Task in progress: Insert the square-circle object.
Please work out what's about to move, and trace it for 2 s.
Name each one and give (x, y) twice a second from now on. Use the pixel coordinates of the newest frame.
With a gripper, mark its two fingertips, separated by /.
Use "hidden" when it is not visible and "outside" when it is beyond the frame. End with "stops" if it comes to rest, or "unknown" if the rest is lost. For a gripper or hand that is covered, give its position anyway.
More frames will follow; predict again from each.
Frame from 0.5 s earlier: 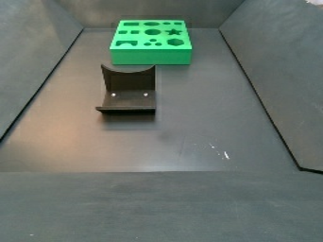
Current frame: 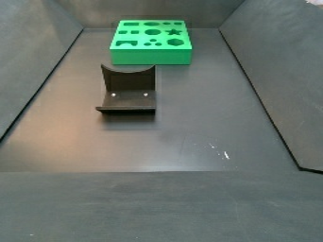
red square-circle peg: hidden (164, 1) (168, 7) (172, 10) (173, 14)
robot gripper: outside outside outside (161, 5)/(183, 5) (162, 13)/(184, 13)

